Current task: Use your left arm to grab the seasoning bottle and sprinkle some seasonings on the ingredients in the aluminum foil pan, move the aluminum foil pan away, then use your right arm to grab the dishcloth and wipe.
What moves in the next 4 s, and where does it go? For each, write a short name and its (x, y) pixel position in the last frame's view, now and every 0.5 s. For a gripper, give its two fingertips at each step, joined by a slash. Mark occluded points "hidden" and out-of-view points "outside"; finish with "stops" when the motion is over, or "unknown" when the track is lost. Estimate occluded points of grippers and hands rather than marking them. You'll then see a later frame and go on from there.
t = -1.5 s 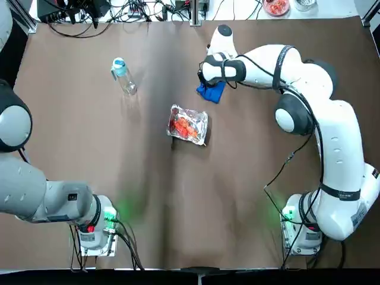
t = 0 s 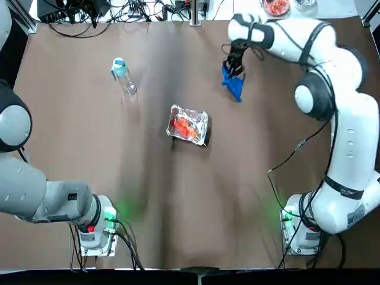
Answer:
blue dishcloth: (233, 84) (256, 75) (274, 74) (278, 74) (282, 73) (281, 75) (281, 77) (279, 79) (277, 81)
right gripper: (229, 77)/(232, 78) (256, 66)/(259, 67) (274, 68)/(276, 68) (278, 67)/(281, 68) (282, 67)/(285, 68) (280, 70)/(283, 71) (278, 73)/(281, 74) (275, 72)/(281, 72) (272, 66)/(285, 66)

